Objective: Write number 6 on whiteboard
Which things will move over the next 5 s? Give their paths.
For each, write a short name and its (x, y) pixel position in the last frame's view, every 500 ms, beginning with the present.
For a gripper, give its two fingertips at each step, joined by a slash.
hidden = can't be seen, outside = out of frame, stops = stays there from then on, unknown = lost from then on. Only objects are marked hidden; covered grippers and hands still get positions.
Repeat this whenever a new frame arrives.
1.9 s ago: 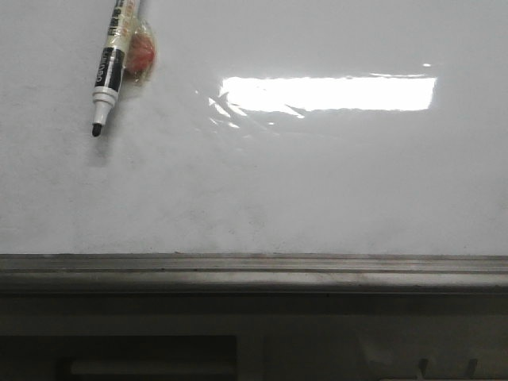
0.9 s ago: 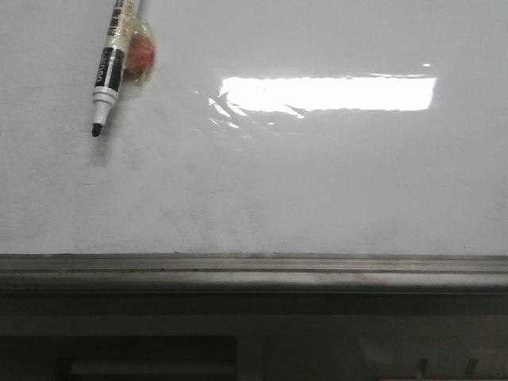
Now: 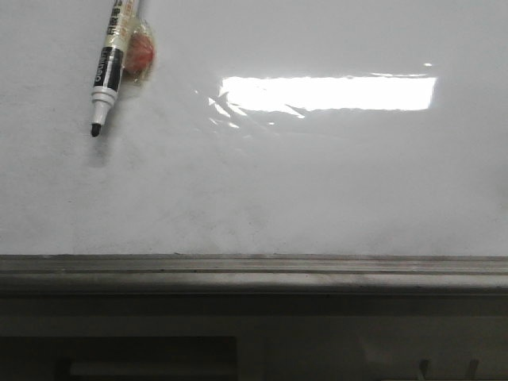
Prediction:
black marker with taped red magnet: (118, 52) (118, 52) (118, 52) (118, 52) (114, 54) (92, 43) (78, 43) (75, 46) (75, 44) (130, 22) hidden
left gripper: outside outside (50, 17)/(1, 58) (131, 47)/(74, 73) (127, 73)/(97, 78) (93, 71)/(71, 74) (73, 82)/(51, 84) (67, 91)/(45, 92) (68, 89)/(45, 90) outside outside
right gripper: outside outside outside outside outside (458, 16)/(475, 25) outside (143, 6)/(163, 5) (140, 3)/(152, 2) outside outside

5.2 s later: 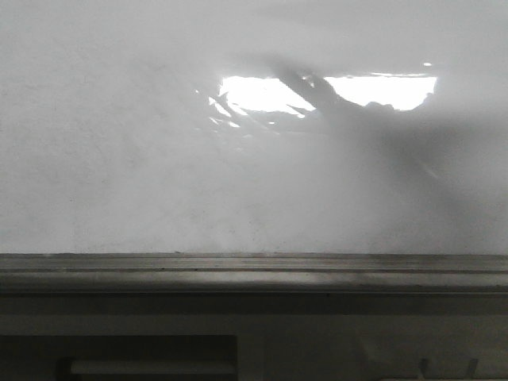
black marker with taped red magnet: hidden (306, 44) (330, 34) (349, 33) (302, 67) (286, 40) (276, 47) (239, 36) (160, 23) (67, 37) (128, 39)
left gripper: outside outside outside outside outside (82, 30)/(44, 37) (268, 96)/(225, 89) (246, 70)/(209, 68) (184, 40)/(152, 44) (89, 59)/(60, 69) (147, 67)/(116, 73)
right gripper: outside (341, 14)/(364, 24) outside outside (344, 24)/(368, 38) outside outside outside (435, 5)/(451, 4) outside (502, 56)/(506, 67)

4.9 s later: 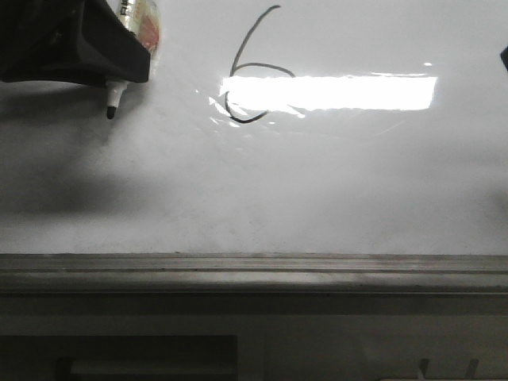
left gripper: (148, 67)/(118, 74) (160, 54)/(104, 66) (183, 36)/(90, 57) outside outside outside outside outside outside outside outside

